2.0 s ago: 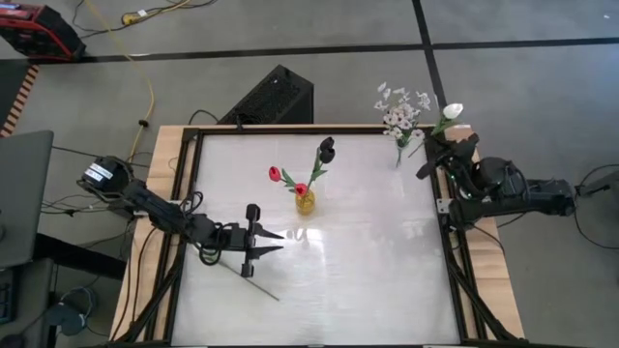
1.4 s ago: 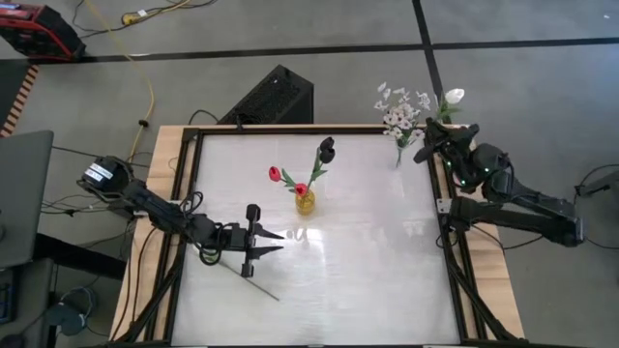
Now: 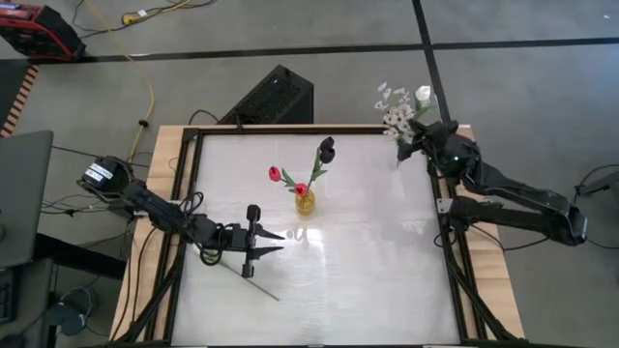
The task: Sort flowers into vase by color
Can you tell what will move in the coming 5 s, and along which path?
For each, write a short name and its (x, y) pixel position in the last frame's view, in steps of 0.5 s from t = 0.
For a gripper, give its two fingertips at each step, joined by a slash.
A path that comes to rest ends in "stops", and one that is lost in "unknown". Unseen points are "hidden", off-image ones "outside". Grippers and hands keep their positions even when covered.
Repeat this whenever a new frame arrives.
white tulip: (414, 119) (414, 127) (415, 135) stops
white tulip: (228, 268) (228, 268) (228, 268) (228, 268) (228, 268) (228, 268) (228, 268) (233, 267) (253, 259) (268, 258) (278, 256)
robot's left gripper: (284, 240)/(284, 247) (284, 241)/(284, 248) (284, 241)/(284, 248) (284, 241)/(284, 248) (283, 252)/(282, 259) (255, 281)/(253, 287) (233, 267)/(231, 273) (229, 268)/(228, 272) (253, 259)/(253, 259) (272, 264)/(272, 264) (278, 258)/(278, 258)
robot's right gripper: (408, 120)/(410, 120) (408, 126)/(417, 122) (409, 138)/(422, 131) (410, 170)/(419, 160) (387, 213)/(391, 202) (352, 253)/(352, 238) (337, 263)/(335, 248) (334, 257)/(333, 242) (333, 261)/(329, 246) (322, 265)/(319, 250) (303, 252)/(300, 242)

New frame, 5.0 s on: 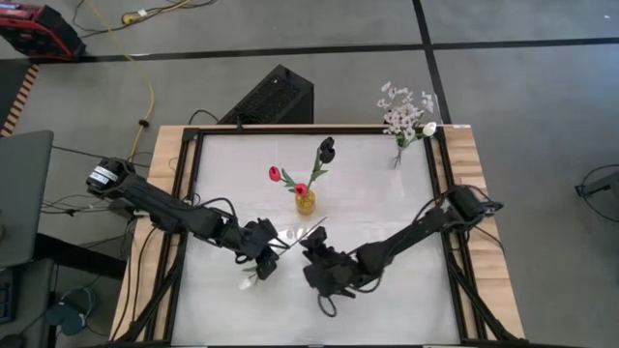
white tulip: (278, 256) (277, 256) (277, 258) (300, 270) (346, 209) (392, 159) (392, 132) (393, 124) (393, 120) (401, 111) (398, 125)
robot's left gripper: (278, 258)/(278, 258) (278, 257)/(278, 257) (280, 253)/(281, 256) (283, 230)/(285, 238) (287, 234)/(287, 243) (286, 233)/(286, 241) (287, 230)/(288, 238) stops
robot's right gripper: (303, 252)/(300, 242) (300, 242)/(299, 237) (300, 252)/(300, 252) (327, 261)/(327, 260) (348, 215)/(348, 215) (385, 164)/(385, 164) (391, 140)/(391, 140) (393, 131)/(393, 130) (394, 129)/(394, 129) (399, 128)/(402, 127) (400, 128)/(402, 127)

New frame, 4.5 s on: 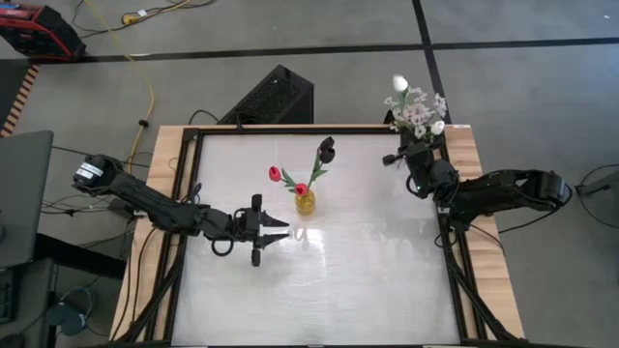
white tulip: (421, 140) (420, 141) (419, 142) (414, 143) (413, 140) (410, 140) stops
white tulip: (401, 111) (398, 125) (395, 139) (391, 140) (396, 135) stops
robot's left gripper: (289, 226)/(290, 234) (289, 226)/(290, 234) (290, 229)/(289, 238) (289, 236)/(288, 244) (288, 241)/(287, 249) (288, 241)/(286, 250) (287, 245)/(285, 253) (285, 249)/(283, 257) (283, 248)/(281, 256) (258, 201)/(258, 210) (238, 197)/(238, 204)
robot's right gripper: (399, 128)/(402, 127) (400, 128)/(402, 127) (397, 135)/(402, 133) (389, 134)/(399, 130) (391, 140)/(400, 134) (386, 164)/(391, 155) (389, 188)/(391, 178) (394, 215)/(395, 206) (359, 234)/(358, 223) (353, 191)/(352, 187) (365, 194)/(365, 193)

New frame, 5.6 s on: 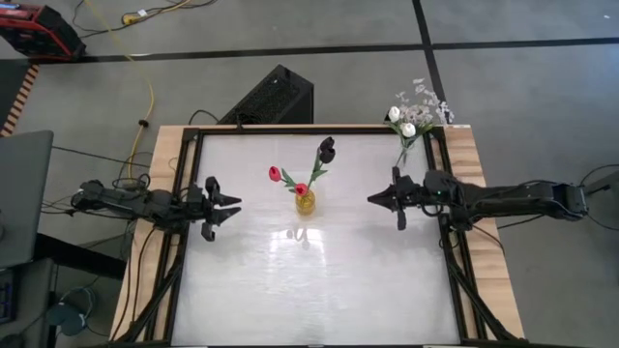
robot's left gripper: (241, 201)/(241, 208) (242, 206)/(242, 213) (243, 208)/(243, 215) (243, 209)/(243, 216) (243, 208)/(243, 215) (243, 206)/(243, 213) (244, 199)/(244, 207) (245, 195)/(245, 201) (244, 190)/(245, 196) stops
robot's right gripper: (367, 199)/(367, 199) (370, 202)/(370, 202) (372, 196)/(372, 196) (378, 193)/(378, 193) (382, 191)/(382, 191) (383, 199)/(383, 199) stops

